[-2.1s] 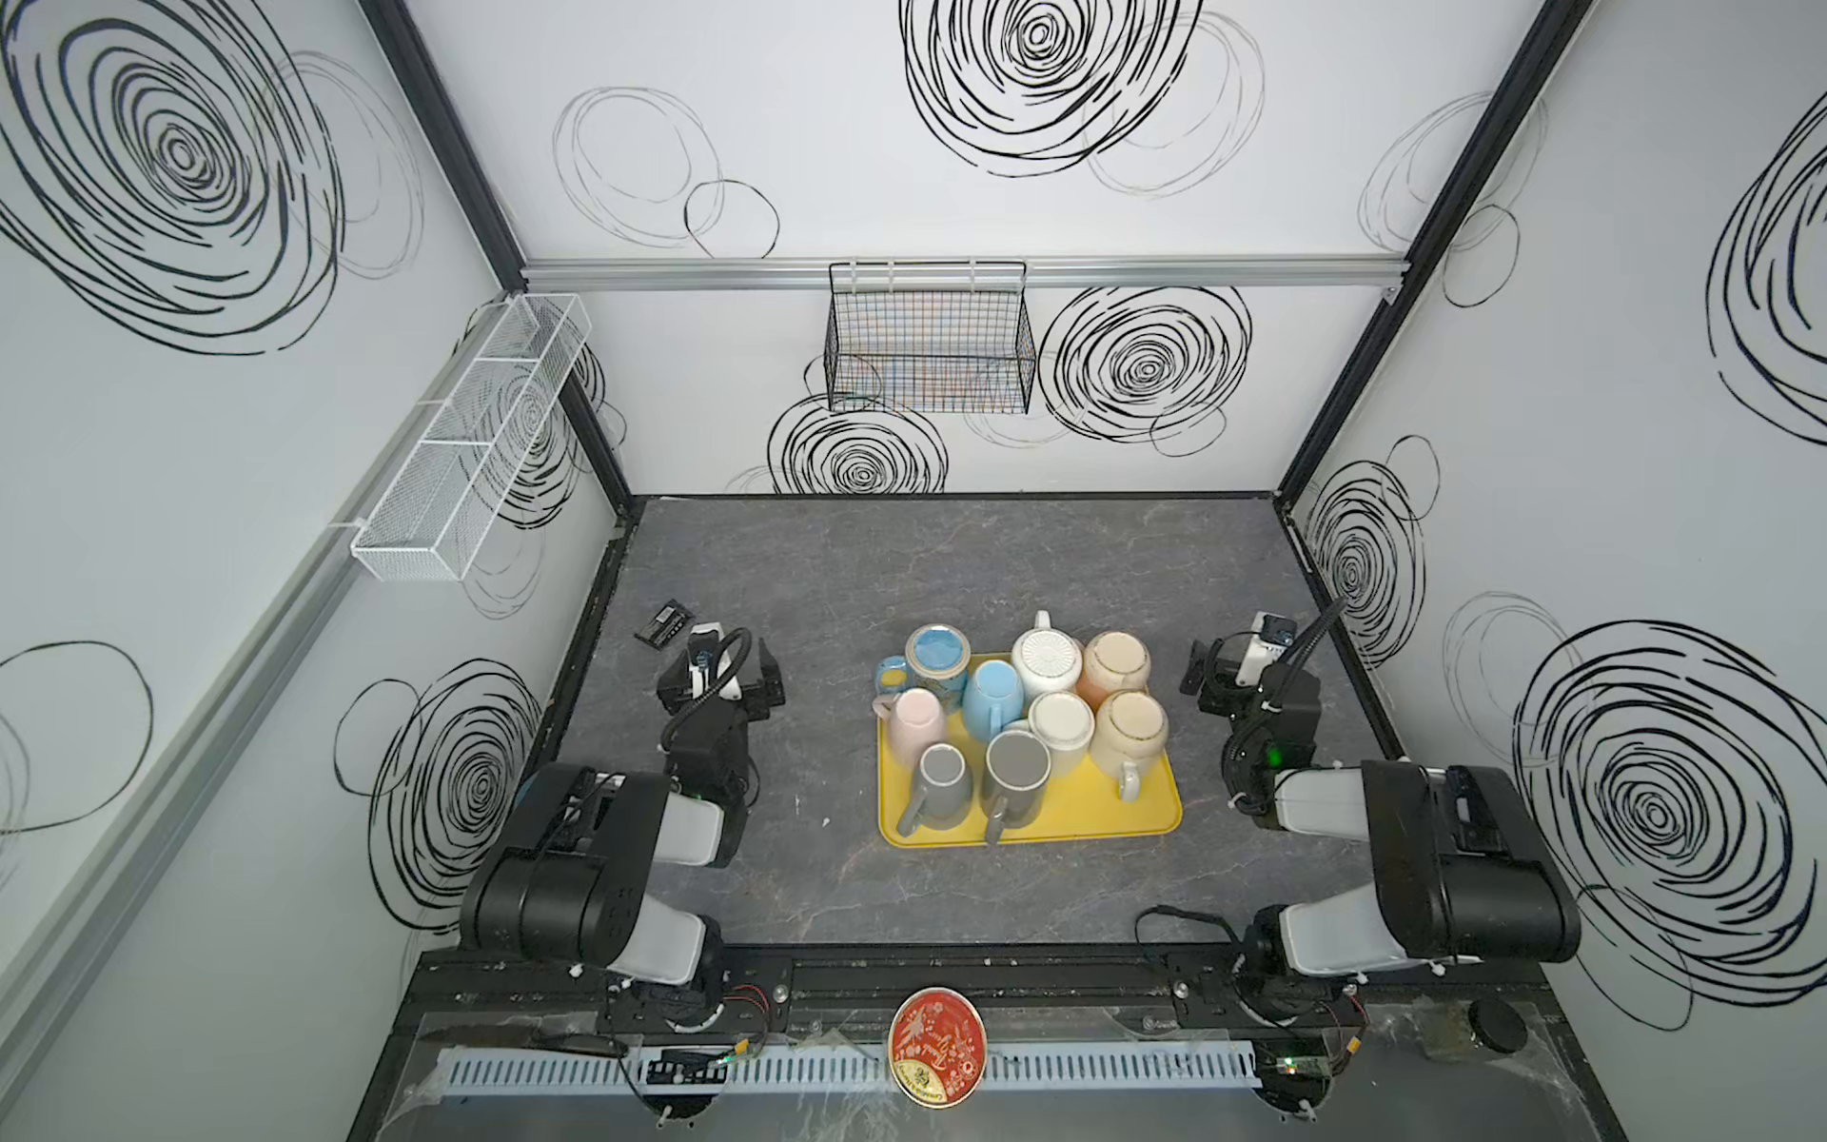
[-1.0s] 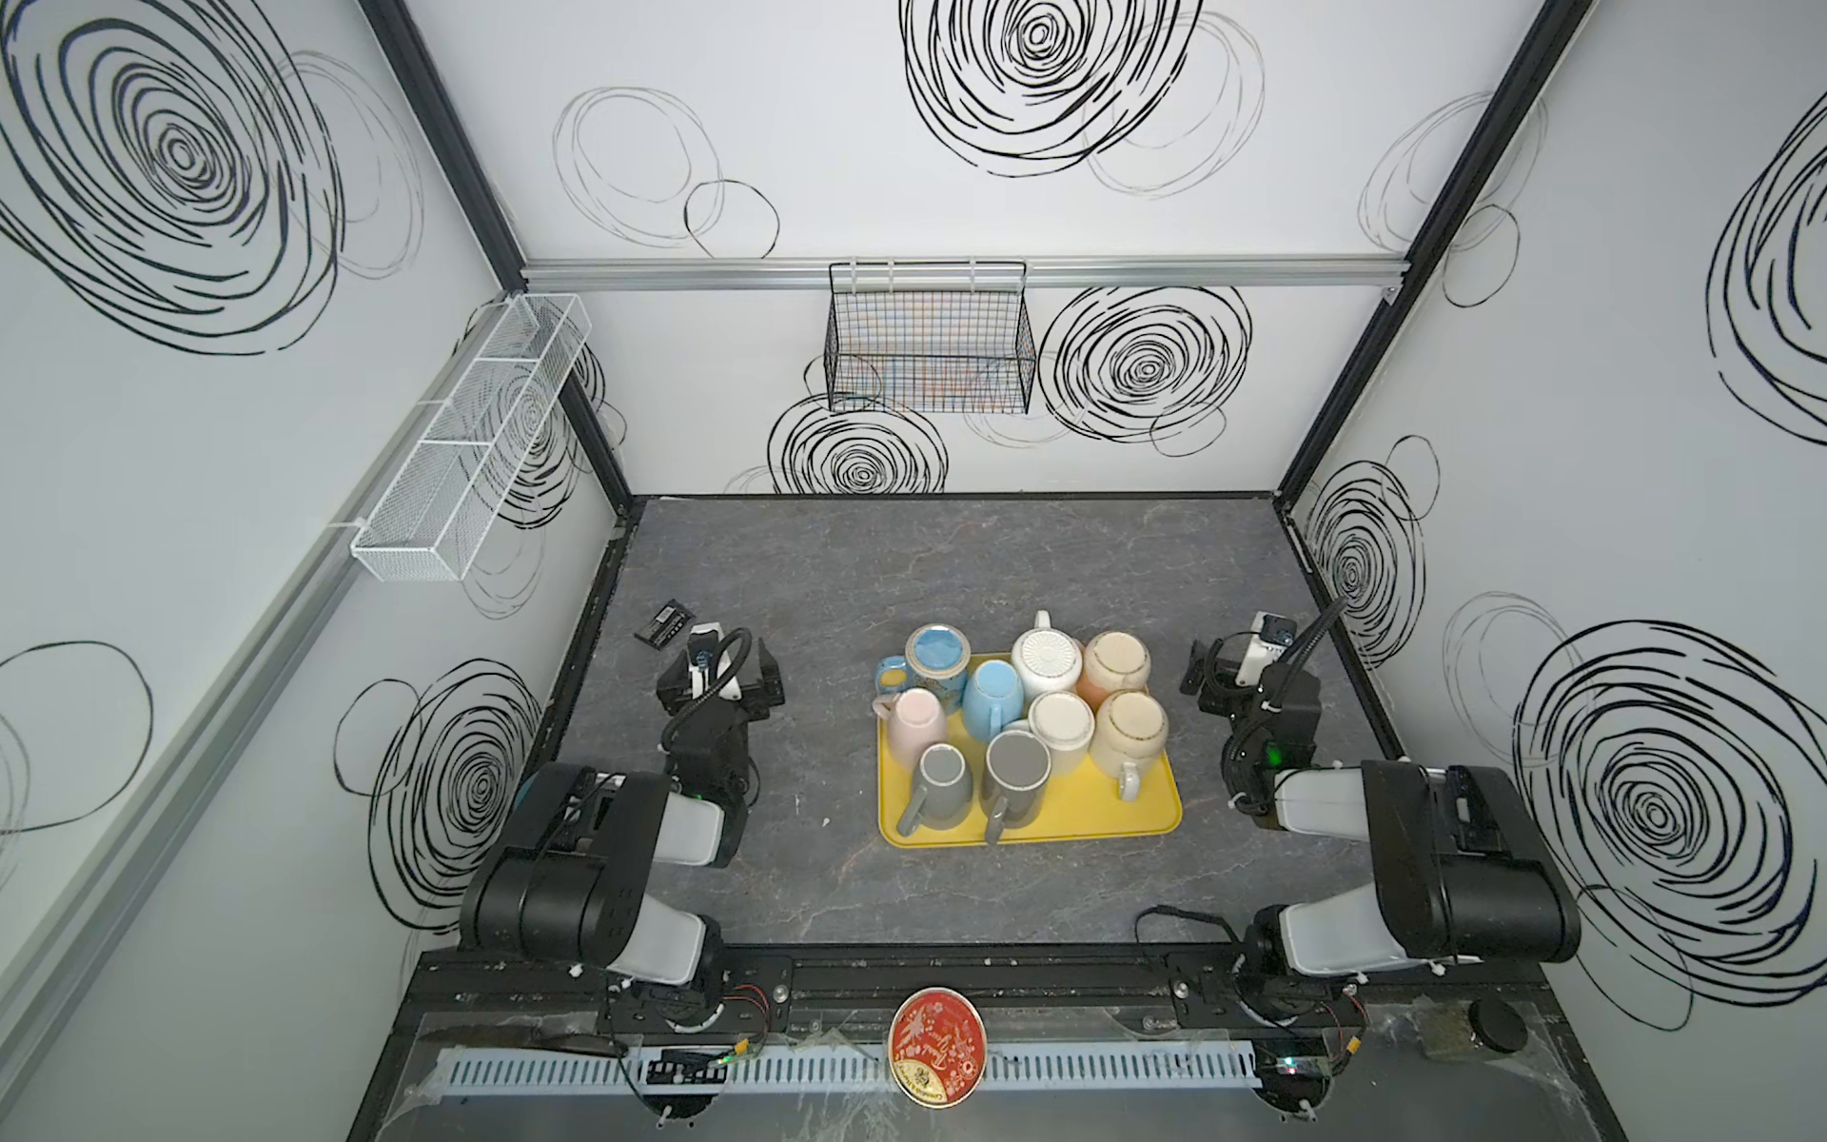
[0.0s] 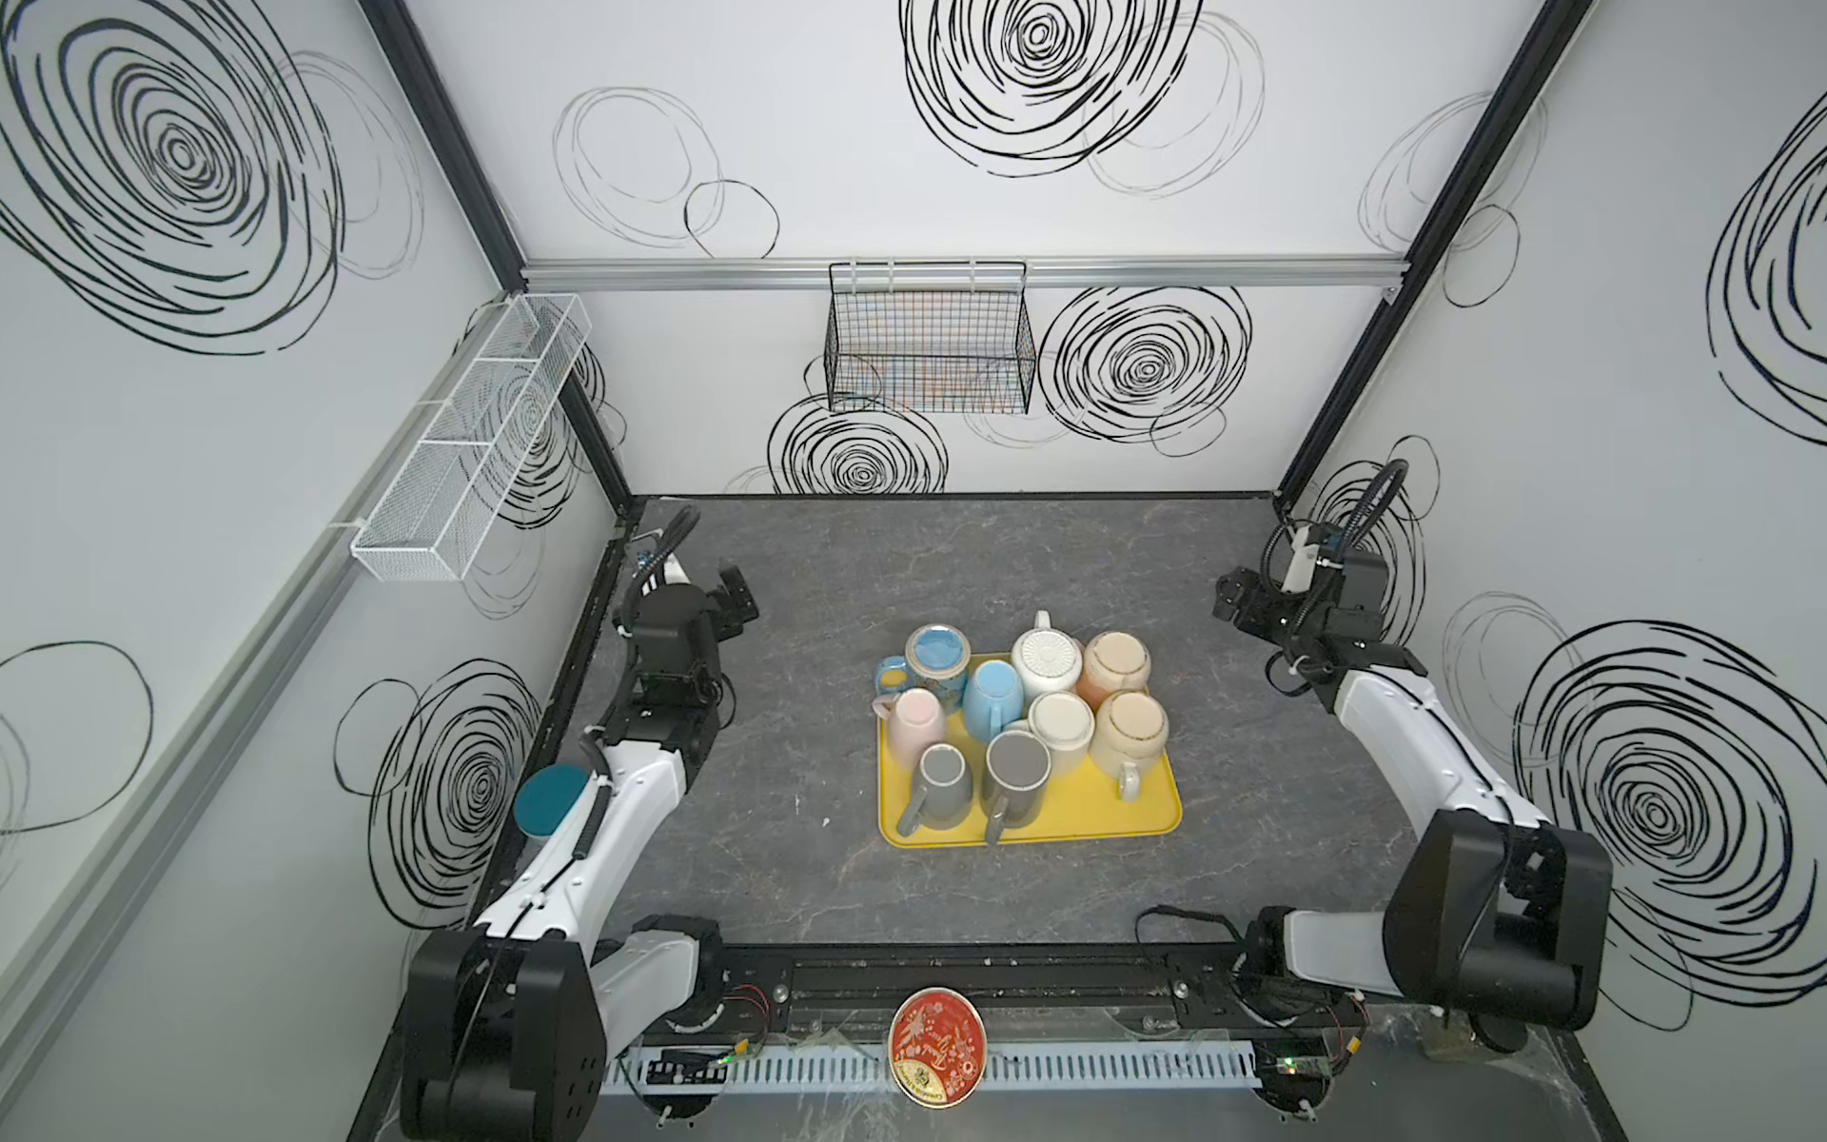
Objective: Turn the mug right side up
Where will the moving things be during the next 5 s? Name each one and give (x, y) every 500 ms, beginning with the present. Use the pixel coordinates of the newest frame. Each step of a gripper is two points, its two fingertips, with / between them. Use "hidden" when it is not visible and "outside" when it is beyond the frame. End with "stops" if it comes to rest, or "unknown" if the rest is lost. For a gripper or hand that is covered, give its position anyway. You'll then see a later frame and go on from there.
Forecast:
yellow tray: (1025, 754) (1025, 754) (1025, 754) (1023, 742) (1013, 680) (1002, 608) stops
small gray mug: (939, 785) (939, 785) (939, 785) (938, 772) (933, 705) (931, 625) (931, 625) (931, 625) (931, 625) (928, 625) (916, 593)
large gray mug: (1013, 779) (1013, 779) (1013, 779) (1011, 766) (1001, 699) (991, 617) stops
cream and beige mug: (1131, 737) (1125, 737) (1121, 737) (1117, 725) (1103, 662) (1082, 582) (1082, 582) (1082, 582) hidden hidden (1082, 582)
pink mug: (913, 725) (913, 725) (913, 725) (913, 714) (910, 655) (905, 585) stops
blue patterned mug: (933, 665) (933, 665) (933, 665) (932, 654) (927, 598) (919, 534) stops
light blue mug: (993, 699) (993, 699) (993, 699) (992, 688) (984, 632) (971, 562) stops
wide white mug: (1045, 660) (1045, 660) (1045, 660) (1043, 649) (1035, 598) (1016, 528) stops
small white mug: (1059, 731) (1057, 731) (1055, 731) (1051, 719) (1038, 660) (1022, 585) stops
peach mug: (1113, 671) (1113, 671) (1113, 671) (1111, 660) (1097, 606) (1073, 534) stops
robot's left gripper: (652, 594)/(724, 566) (811, 738)/(854, 730) (856, 784)/(883, 773) (887, 773)/(892, 770) (887, 697)/(891, 695) (884, 628)/(895, 622) (836, 603)/(864, 599) (895, 635)/(931, 655) (904, 639)/(925, 651) (910, 645)/(917, 649) (903, 627)/(910, 629)
robot's right gripper: (1224, 583)/(1284, 605) (1173, 716)/(1203, 737) (1153, 751)/(1179, 770) (1156, 758)/(1160, 760) (1138, 681)/(1141, 683) (1119, 599)/(1122, 600) (1132, 577)/(1148, 584) (1041, 619)/(1063, 625) (999, 636)/(1021, 640) (1001, 622)/(1023, 627) (1012, 579)/(1029, 587)

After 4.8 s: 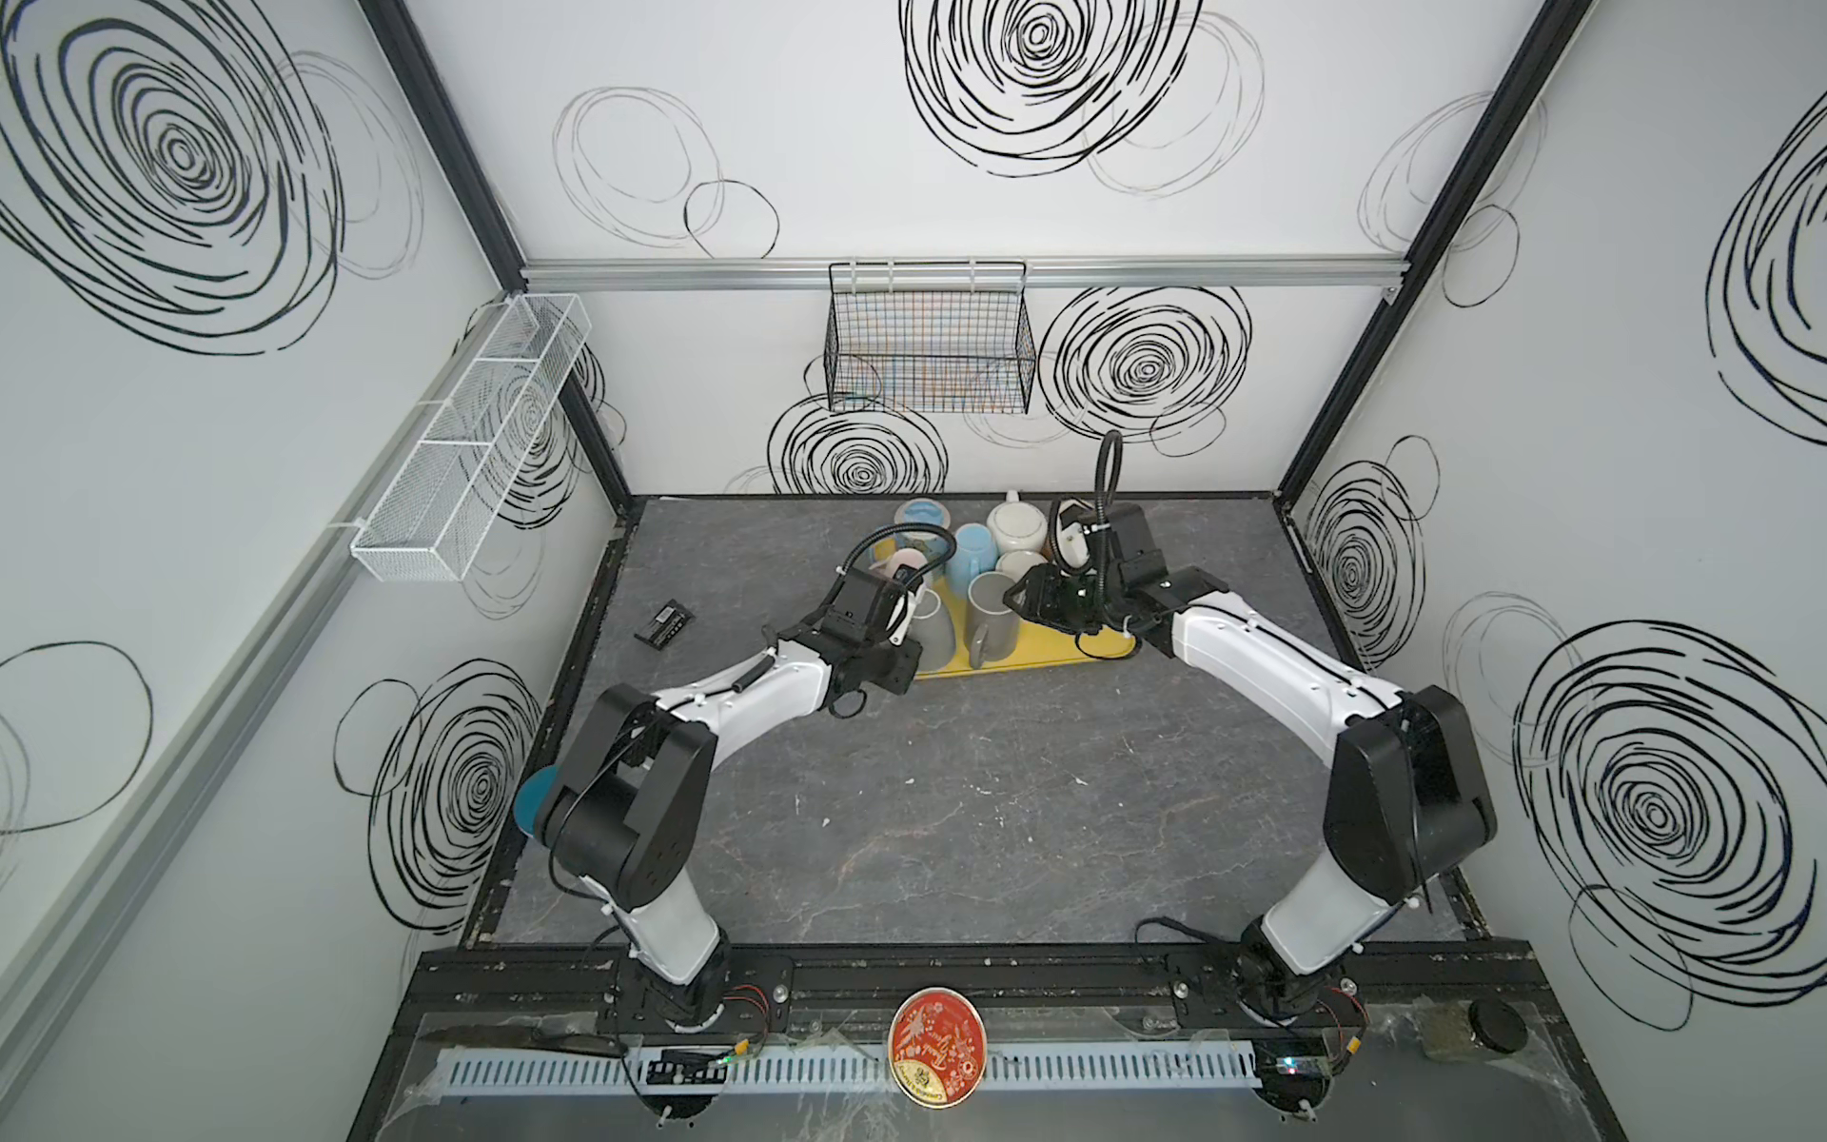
small gray mug: (925, 625) (902, 545) (898, 489) (909, 462) (919, 451) (1023, 441) (1173, 482) hidden hidden (1146, 535) (1141, 530)
robot's left gripper: (903, 646)/(910, 649) (888, 581)/(895, 580) (896, 523)/(899, 520) (915, 497)/(916, 494) (922, 493)/(924, 486) (948, 517)/(960, 507) (979, 559)/(1008, 559) (985, 595)/(1016, 603) (984, 603)/(1016, 610) (977, 611)/(1010, 618) (970, 609)/(1003, 616)
robot's right gripper: (1006, 594)/(1025, 601) (1006, 541)/(1019, 551) (950, 517)/(957, 527) (934, 489)/(936, 497) (937, 480)/(937, 483) (1028, 466)/(1029, 469) (1195, 520)/(1201, 524) (1199, 578)/(1206, 580) (1173, 554)/(1180, 554) (1146, 543)/(1154, 543) (1127, 544)/(1154, 542)

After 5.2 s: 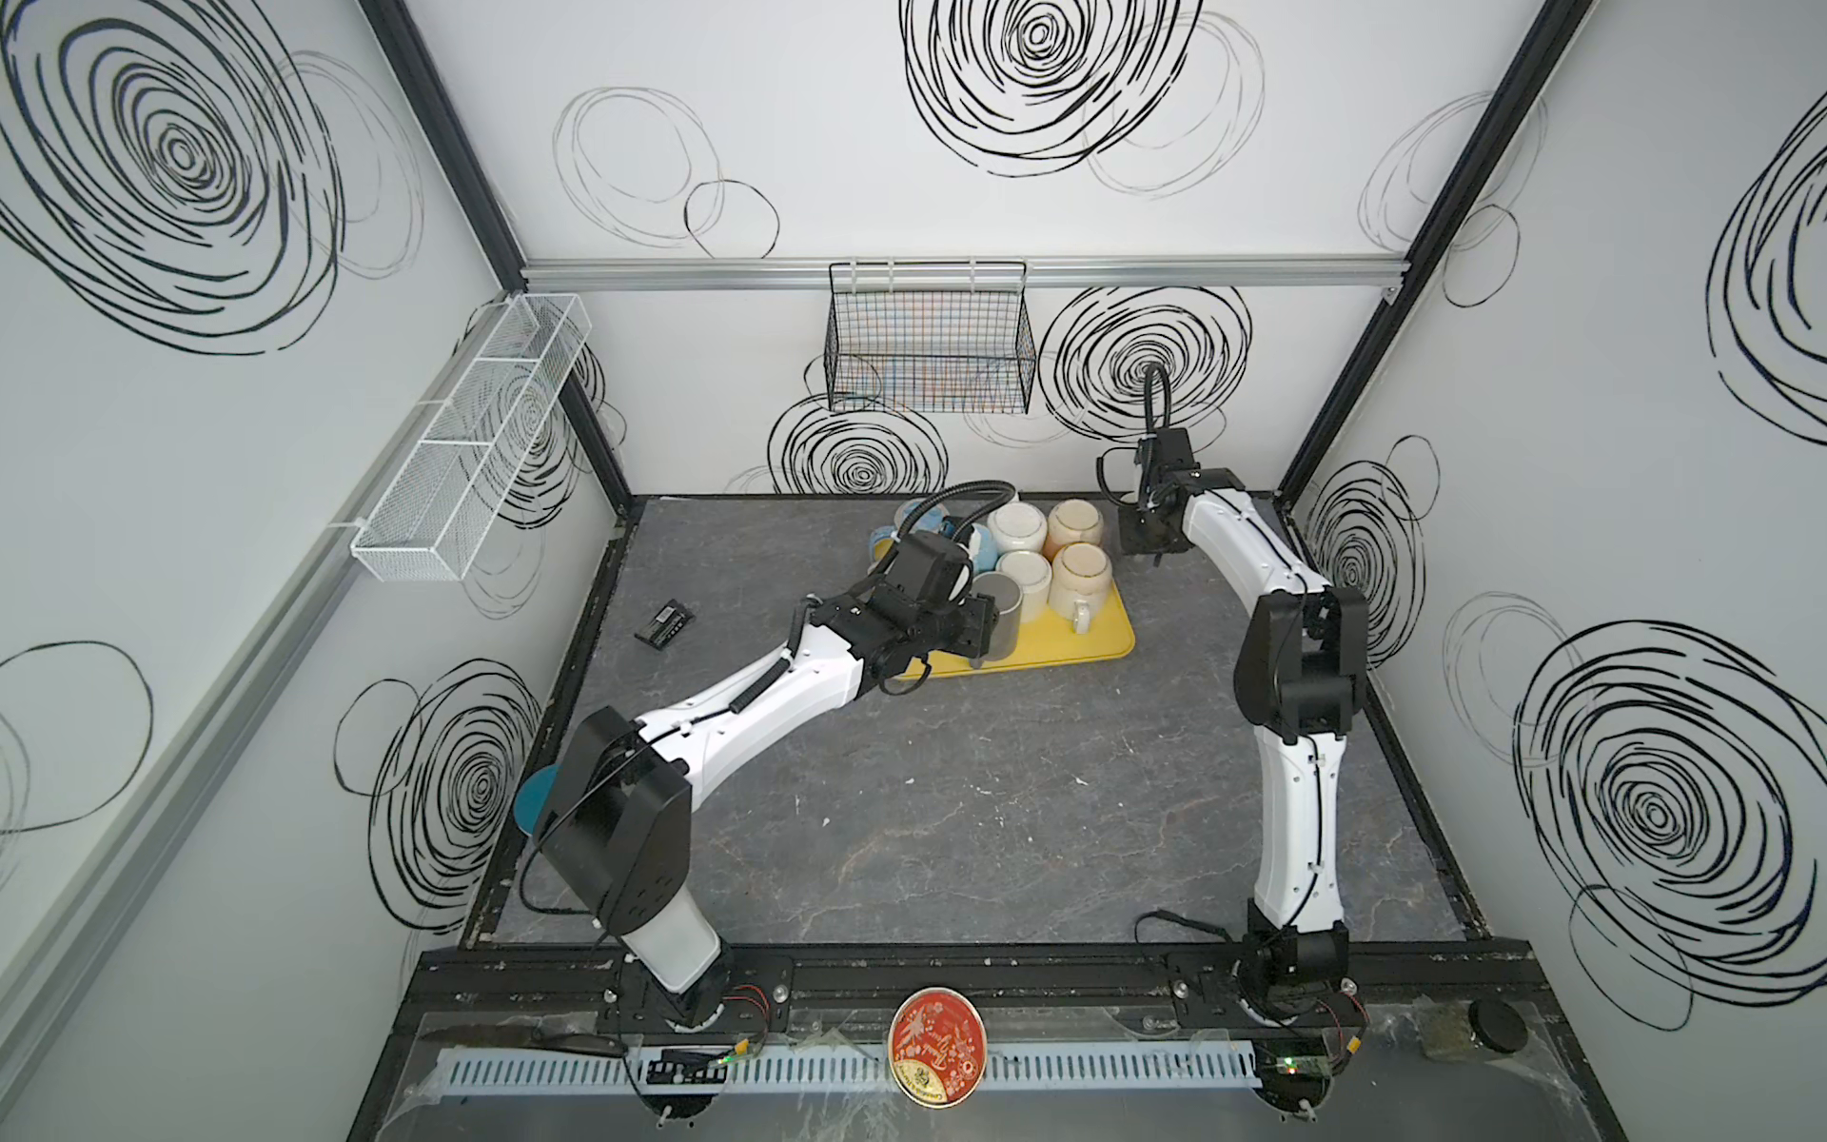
large gray mug: (991, 617) (991, 617) hidden hidden (1002, 617) (967, 577) (881, 514) (876, 457) (878, 448) (884, 459) (890, 470)
robot's left gripper: (962, 605)/(997, 612) (963, 623)/(1001, 636) (978, 635)/(1012, 649) (988, 634)/(1014, 645) (1001, 638)/(1008, 641) (952, 605)/(960, 606) (869, 557)/(875, 555) (865, 503)/(866, 500) (863, 497)/(864, 494) (859, 516)/(860, 512) (883, 519)/(883, 515)
robot's right gripper: (1131, 536)/(1160, 534) (1125, 536)/(1158, 539) (1109, 624)/(1136, 636) (1101, 617)/(1127, 632) (1082, 612)/(1105, 627) (1061, 579)/(1080, 595) (992, 526)/(1004, 535) (927, 509)/(934, 515) (921, 498)/(925, 505) (923, 503)/(927, 511) (909, 499)/(911, 509)

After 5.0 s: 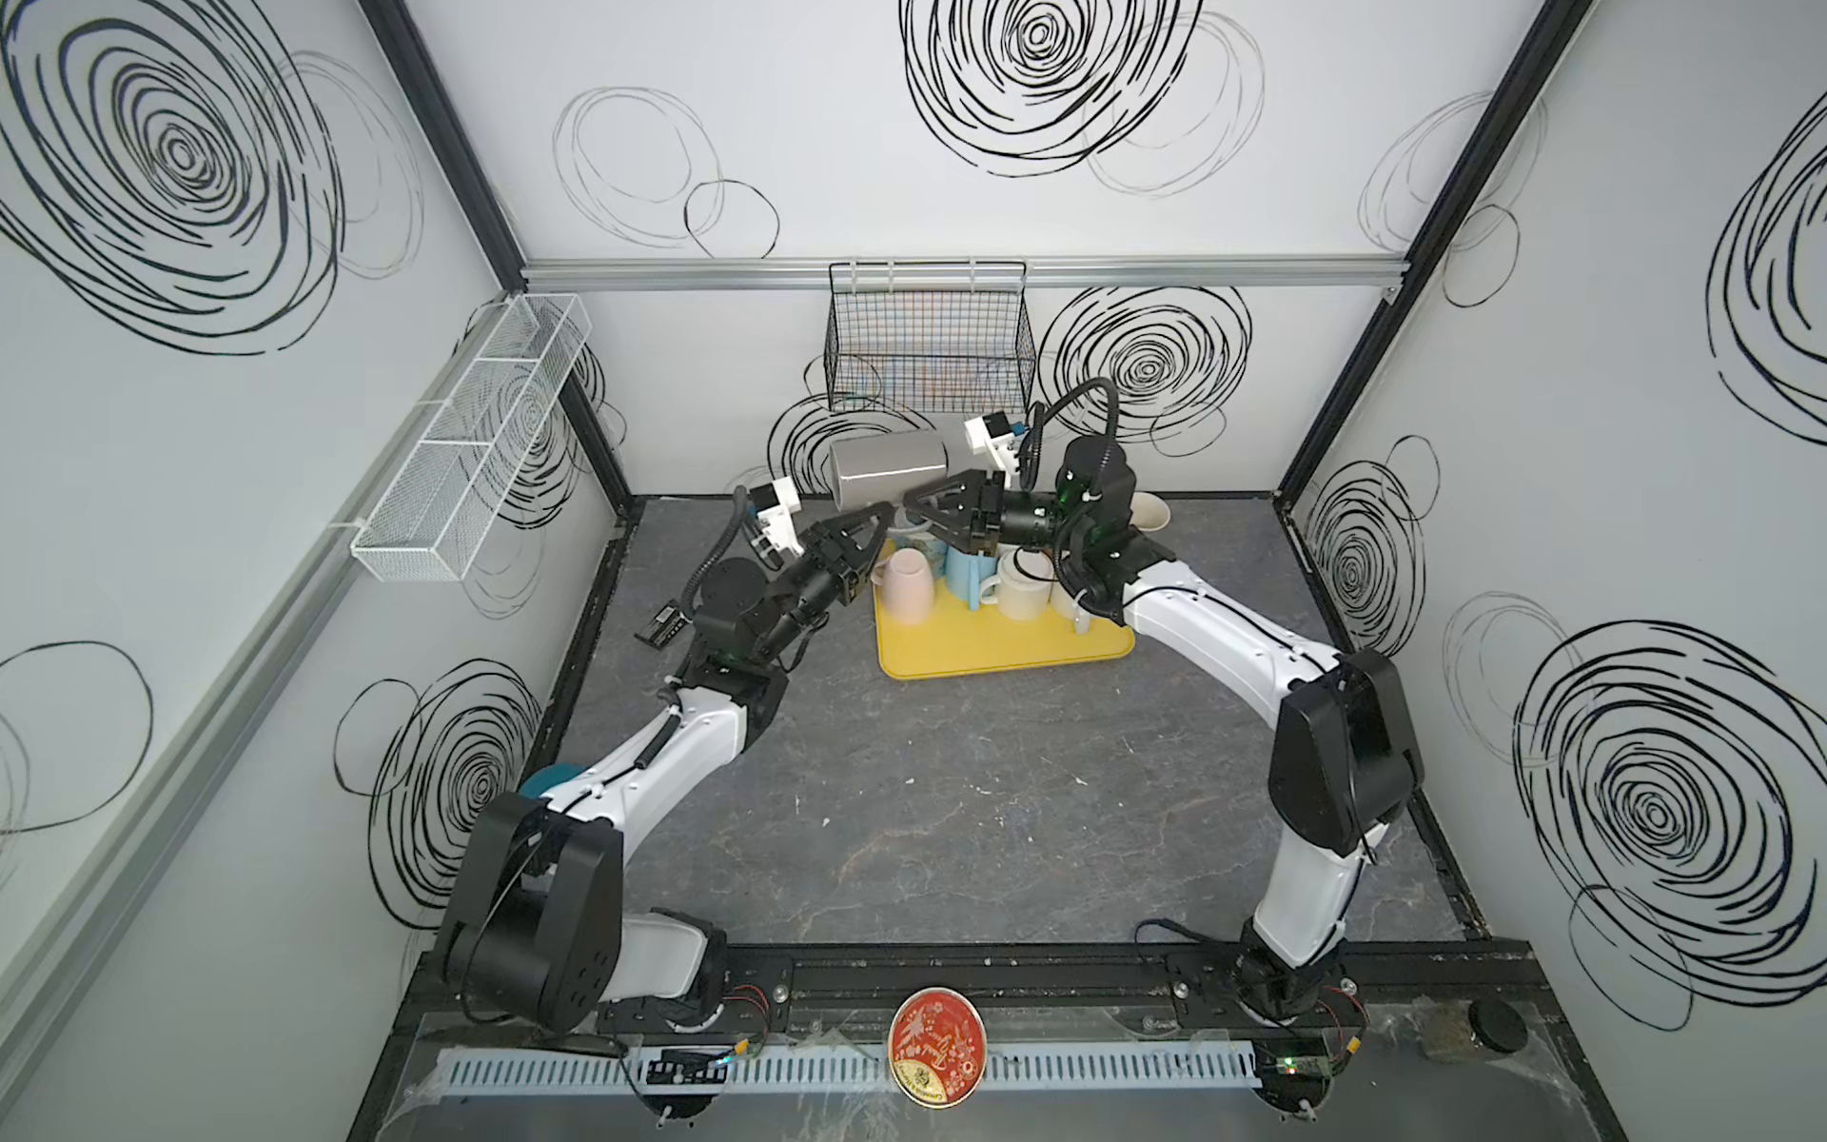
large gray mug: (891, 471) (939, 463) (1013, 460) (1170, 502) (1200, 581) (1177, 593) (1158, 581) stops
robot's left gripper: (885, 519)/(885, 515) (894, 524)/(894, 514) (913, 531)/(923, 521) (959, 563)/(978, 555) (962, 574)/(981, 566) (960, 577)/(979, 570) (954, 584)/(974, 576) (941, 590)/(964, 583) (977, 602)/(1007, 602) (927, 650)/(956, 649) (901, 659)/(926, 657)
robot's right gripper: (908, 499)/(911, 509) (914, 506)/(915, 509) (1030, 485)/(1032, 489) (1181, 528)/(1188, 531) (1197, 590)/(1204, 592) (1183, 608)/(1190, 610) (1158, 598)/(1166, 599) (1146, 579)/(1173, 584) (1104, 563)/(1134, 568) (1073, 609)/(1104, 614) (1072, 618)/(1101, 623)

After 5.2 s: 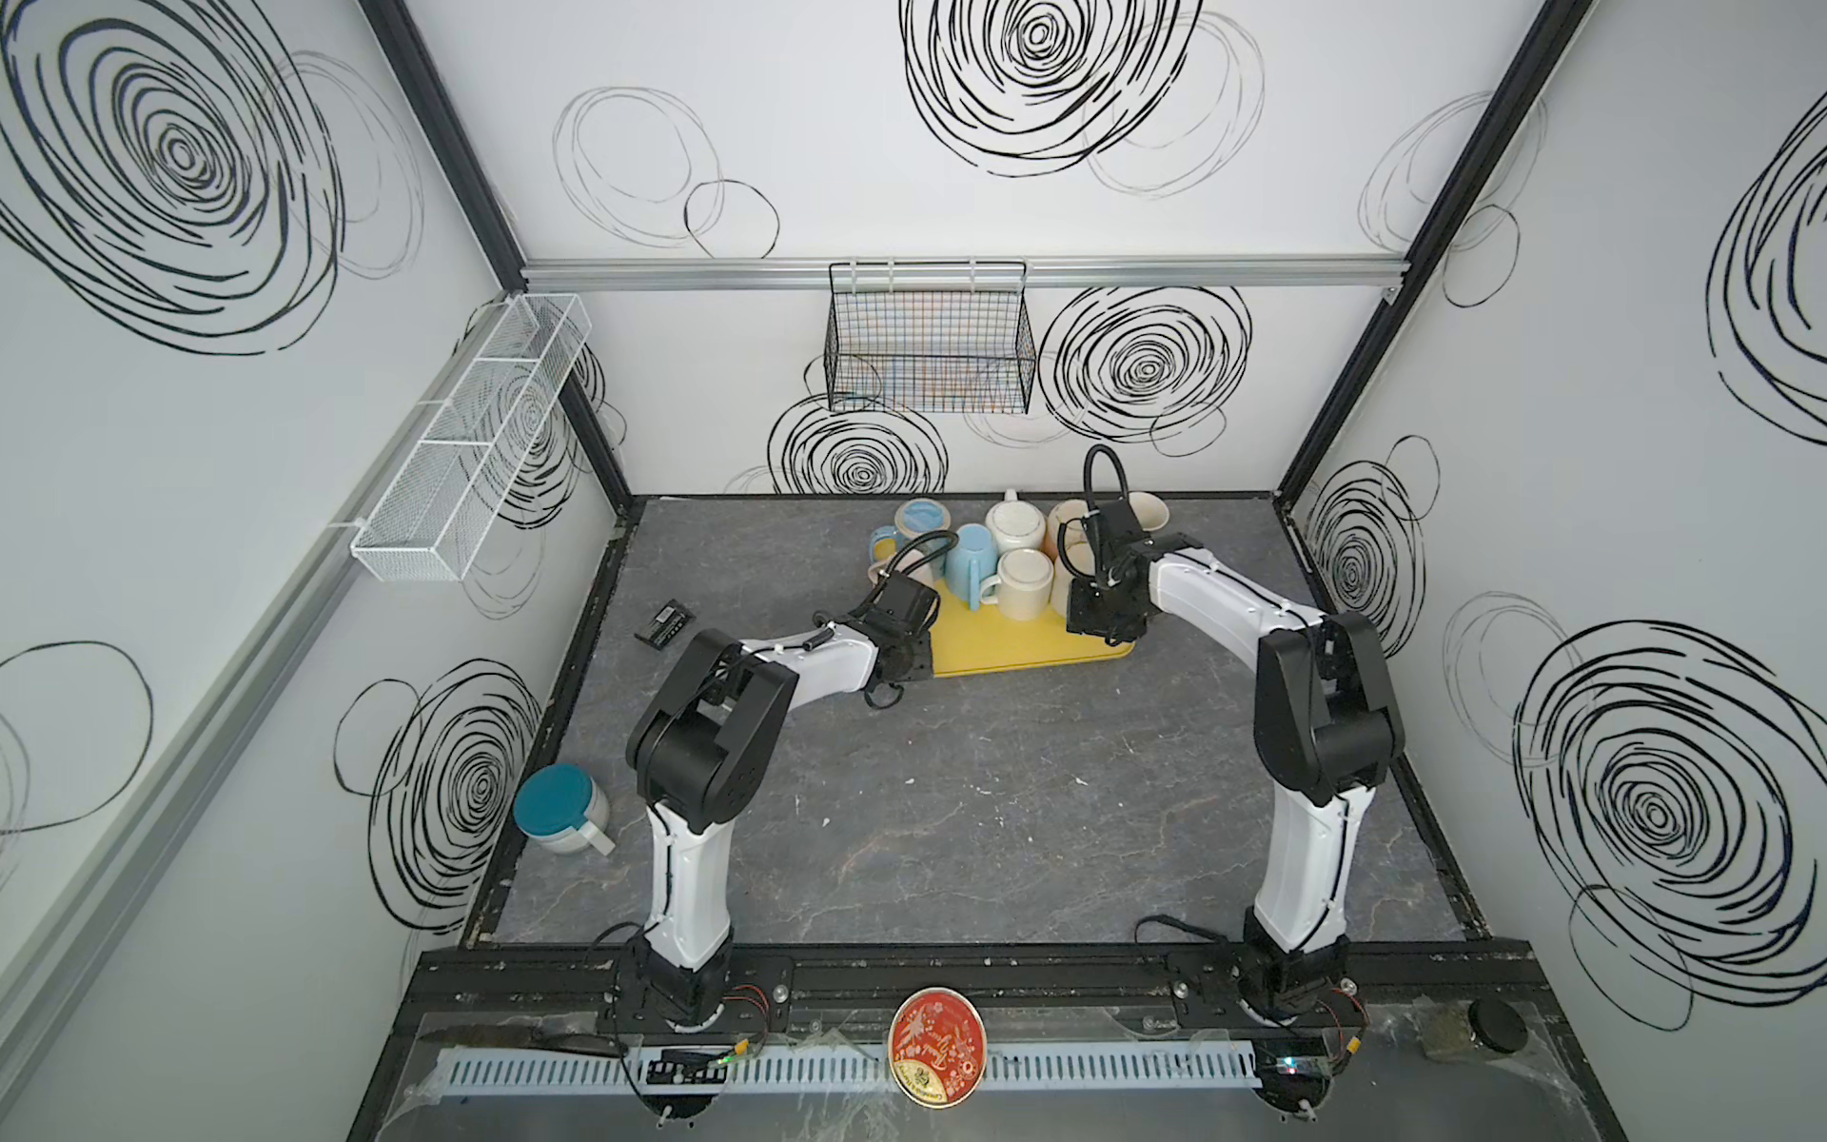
yellow tray: (1002, 608) (991, 613) (979, 616) (965, 621) stops
cream and beige mug: (1082, 582) (1071, 587) (1049, 584) (1022, 590) (999, 595) (999, 580) (983, 524) (951, 470) (937, 458) stops
pink mug: (905, 585) (891, 585) (883, 585) (871, 591) (859, 597) stops
blue patterned mug: (919, 534) (908, 536) (898, 537) (884, 541) stops
light blue mug: (971, 562) (959, 567) (947, 570) (929, 578) (913, 585) stops
wide white mug: (1016, 528) (1007, 533) (998, 538) (986, 547) stops
small white mug: (1022, 585) (1008, 592) (989, 601) (958, 618) (931, 634) stops
peach mug: (1073, 534) (1064, 543) (1055, 550) (1046, 557) stops
robot's left gripper: (895, 656)/(919, 654) (873, 653)/(897, 647) (858, 657)/(881, 650) (831, 672)/(855, 662) (831, 680)/(859, 672) (829, 669)/(858, 659) (843, 602)/(869, 588) (881, 539)/(886, 526) (911, 544)/(913, 531) (923, 528)/(922, 517) (923, 518)/(922, 512)
robot's right gripper: (1071, 621)/(1101, 626) (1059, 627)/(1085, 631) (1042, 630)/(1053, 631) (994, 649)/(1003, 649) (984, 659)/(993, 658) (986, 652)/(995, 652) (974, 566)/(982, 567) (938, 510)/(943, 511) (921, 514)/(925, 514) (919, 507)/(923, 507) (923, 499)/(927, 501)

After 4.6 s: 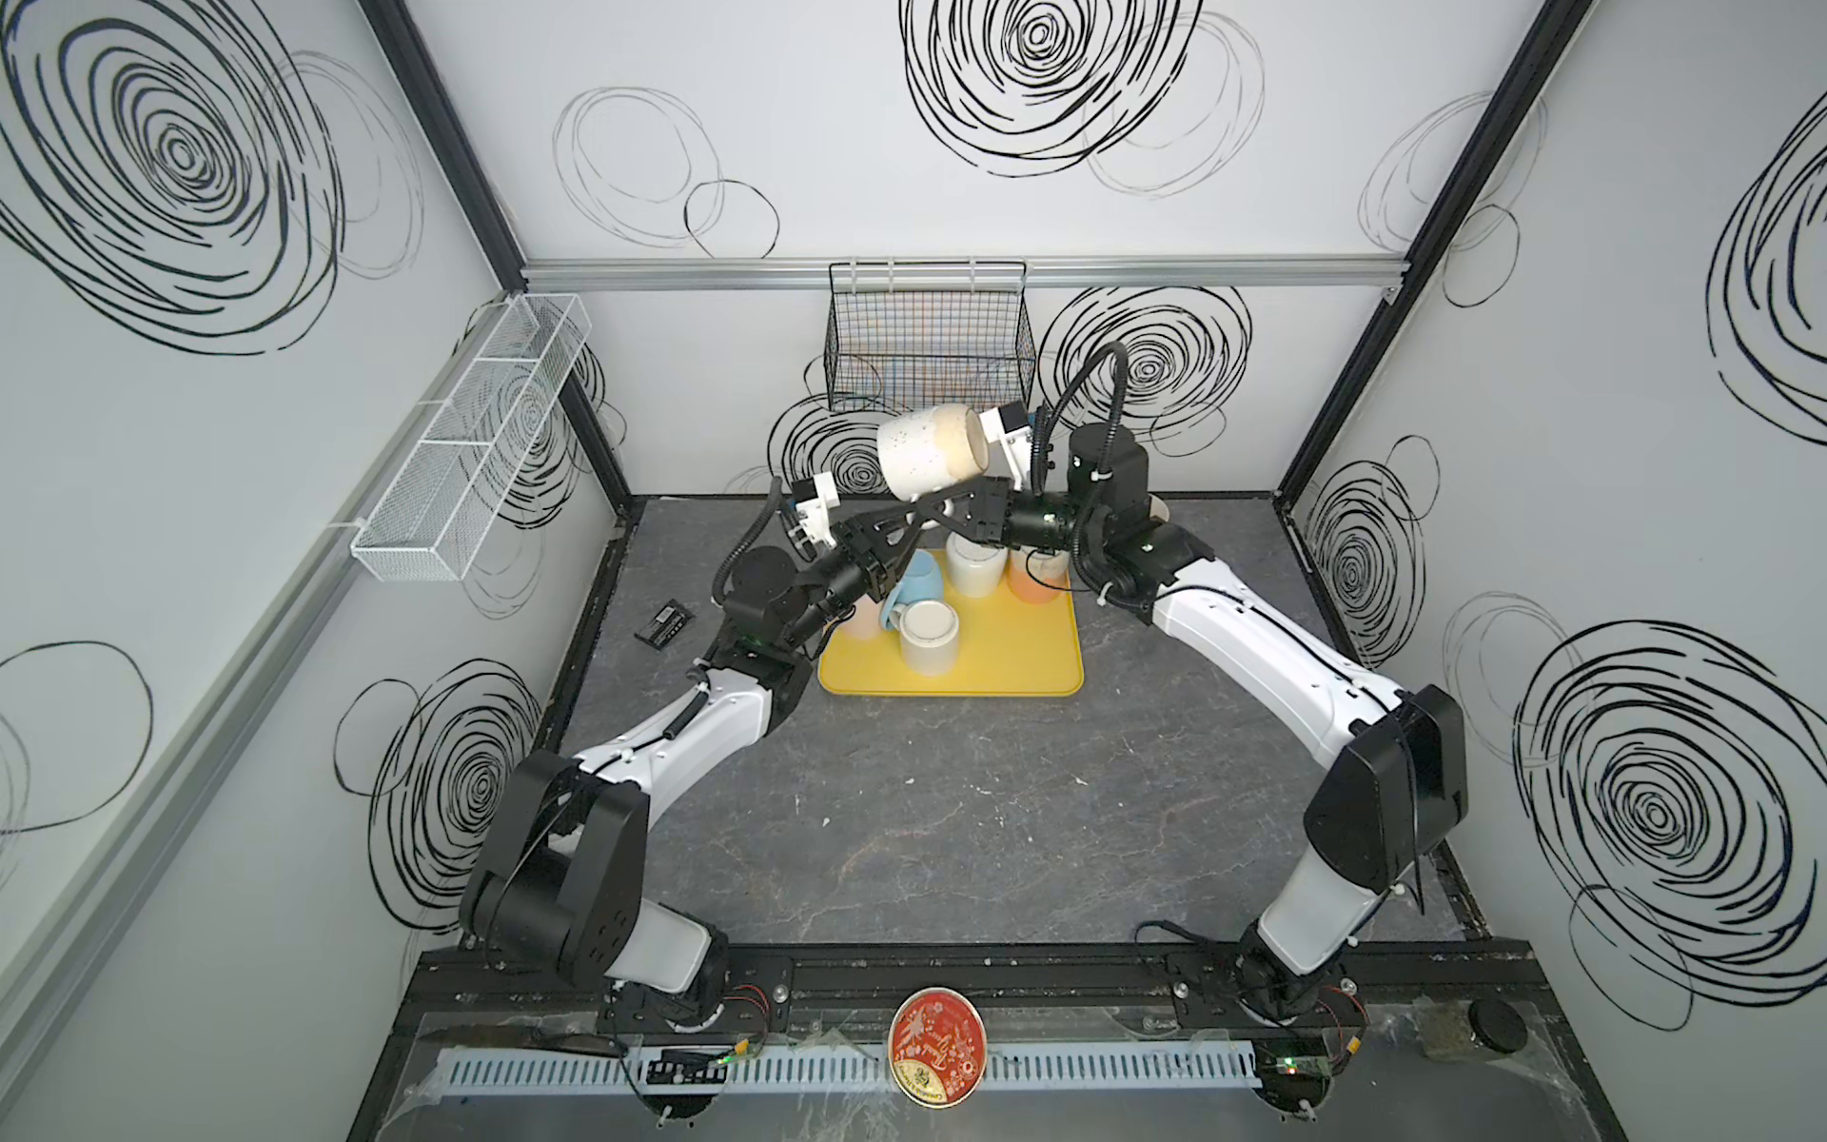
cream and beige mug: (931, 454) (933, 451) (939, 465) (966, 513) (1014, 579) (1027, 614) (1027, 627) (1030, 628) (1021, 623) (1089, 633) (1131, 665)
robot's left gripper: (922, 521)/(922, 515) (924, 518)/(923, 513) (928, 525)/(927, 519) (958, 566)/(958, 559) (1012, 611)/(1016, 604) (1016, 633)/(1026, 631) (1012, 644)/(1024, 648) (998, 643)/(1022, 650) (1003, 653)/(1012, 656) (1090, 650)/(1100, 654) (1114, 691)/(1125, 695)
robot's right gripper: (920, 504)/(924, 505) (925, 498)/(931, 500) (940, 499)/(951, 503) (976, 540)/(985, 545) (1015, 581)/(1026, 588) (1051, 608)/(1062, 616) (1059, 624)/(1072, 632) (1075, 625)/(1091, 633) (1153, 607)/(1173, 617) (1276, 608)/(1298, 623) (1267, 637)/(1288, 653)

